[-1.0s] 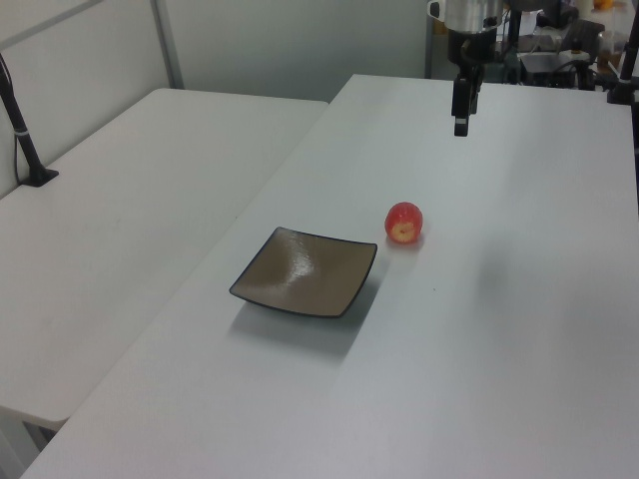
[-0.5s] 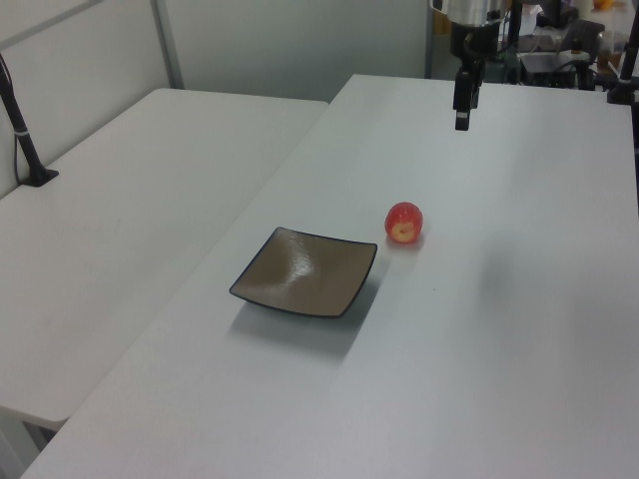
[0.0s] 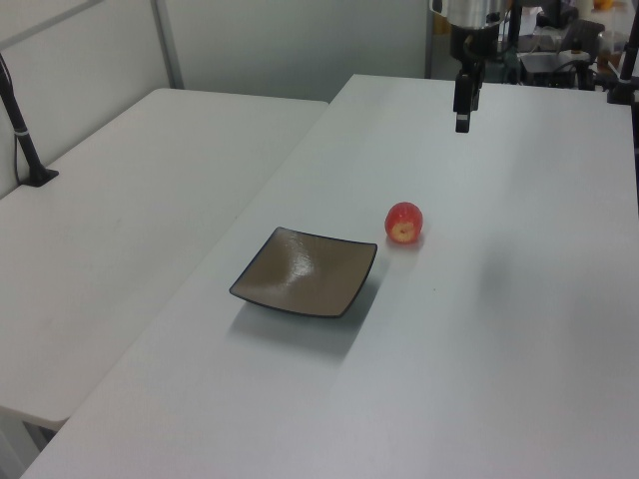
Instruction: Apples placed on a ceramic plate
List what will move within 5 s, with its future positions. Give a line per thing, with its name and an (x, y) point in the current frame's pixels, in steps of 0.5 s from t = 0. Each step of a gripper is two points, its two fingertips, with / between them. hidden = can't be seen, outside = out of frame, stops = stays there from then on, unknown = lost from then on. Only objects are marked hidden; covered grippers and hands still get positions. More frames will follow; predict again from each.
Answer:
red apple: (403, 223) (403, 223) (403, 223) (403, 223) (402, 222) (388, 204) (361, 212) (332, 255) (303, 271) (308, 273) (299, 269)
gripper: (471, 111)/(462, 131) (444, 147)/(435, 169) (422, 183)/(414, 208) (414, 198)/(407, 223) (411, 210)/(407, 230) (399, 196)/(393, 215) (371, 199)/(364, 218) (345, 237)/(339, 263) (338, 223)/(329, 253) (386, 178)/(377, 207) (445, 118)/(431, 142)

